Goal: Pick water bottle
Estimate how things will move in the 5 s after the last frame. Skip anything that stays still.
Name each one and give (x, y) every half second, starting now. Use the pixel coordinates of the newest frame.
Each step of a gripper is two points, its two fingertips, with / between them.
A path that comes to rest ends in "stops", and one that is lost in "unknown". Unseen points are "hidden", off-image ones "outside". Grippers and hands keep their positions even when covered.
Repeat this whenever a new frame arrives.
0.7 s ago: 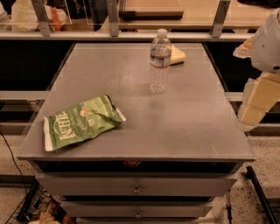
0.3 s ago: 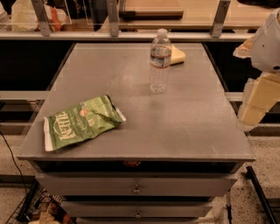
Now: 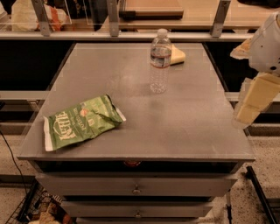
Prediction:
robot gripper: (238, 125)/(231, 55) (222, 119)/(221, 59) (213, 115)/(215, 58) (205, 109)/(207, 53) (192, 99)/(192, 45) (185, 96)/(184, 47) (179, 91)/(179, 47) (175, 87)/(176, 46) (171, 83)/(174, 45) (164, 82)/(167, 45) (156, 78)/(161, 49)

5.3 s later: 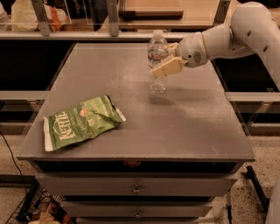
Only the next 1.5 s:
clear plastic water bottle: (158, 63) (158, 61) (161, 52) (164, 44)
robot gripper: (151, 74)/(158, 52) (150, 70)/(156, 56) (154, 61)/(159, 49) (157, 53)/(162, 41)

